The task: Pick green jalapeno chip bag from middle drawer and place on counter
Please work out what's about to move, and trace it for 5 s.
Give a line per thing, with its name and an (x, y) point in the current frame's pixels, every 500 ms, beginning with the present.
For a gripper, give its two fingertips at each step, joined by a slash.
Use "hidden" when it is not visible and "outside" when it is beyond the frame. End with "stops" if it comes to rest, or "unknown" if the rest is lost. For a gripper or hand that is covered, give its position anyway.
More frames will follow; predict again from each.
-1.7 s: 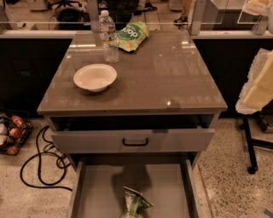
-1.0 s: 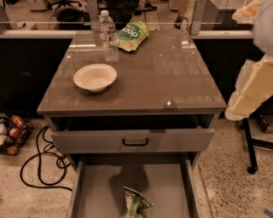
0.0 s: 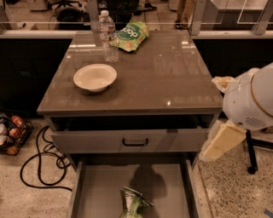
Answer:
robot gripper with yellow fingers: (203, 158)/(213, 80) (206, 188)/(219, 111) (202, 198)/(219, 125) (187, 203)/(209, 136) (160, 216)/(187, 162) (142, 216)/(173, 175) (133, 216)/(166, 179) (132, 216)/(165, 179) (130, 216)/(162, 181) (136, 216)/(159, 188) (135, 216)/(155, 189)

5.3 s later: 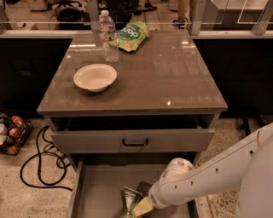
green jalapeno chip bag: (135, 207) (135, 207) (135, 207) (134, 207) (131, 208) (131, 208) (131, 209) (130, 209) (128, 208) (128, 203) (131, 195)
robot gripper with yellow fingers: (133, 213)/(152, 189) (129, 215)/(148, 191) (123, 216)/(142, 195) (121, 216)/(136, 200) (124, 216)/(131, 207) (126, 215)/(131, 208) (127, 213)/(131, 209) (126, 214)/(129, 210) (124, 212)/(128, 208) (124, 208)/(128, 204) (129, 200)/(133, 196)

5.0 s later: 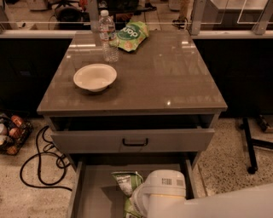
green jalapeno chip bag: (131, 195) (136, 185) (138, 181) (137, 178) (136, 171) (134, 159) (133, 143) (137, 118) (151, 75) (152, 70) (158, 54)
robot gripper with yellow fingers: (129, 200)/(133, 196) (135, 189)/(139, 186) (136, 184)/(140, 181) (135, 181)/(139, 178) (135, 175)/(139, 172) (132, 162)/(139, 158) (129, 148)/(138, 143) (132, 124)/(142, 119) (144, 83)/(155, 79) (146, 77)/(157, 74) (153, 62)/(160, 58)

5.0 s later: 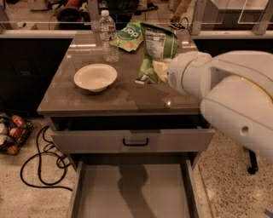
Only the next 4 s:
green jalapeno chip bag: (158, 54) (158, 46) (159, 37) (168, 31) (173, 30) (174, 28) (173, 28) (177, 42) (180, 56)
robot gripper with yellow fingers: (153, 62)/(160, 58) (154, 53)/(161, 49) (155, 43)/(161, 39) (164, 37)/(168, 33) (168, 34)/(172, 30) (169, 31)/(173, 27) (168, 31)/(172, 27) (160, 31)/(176, 25) (152, 31)/(179, 23)

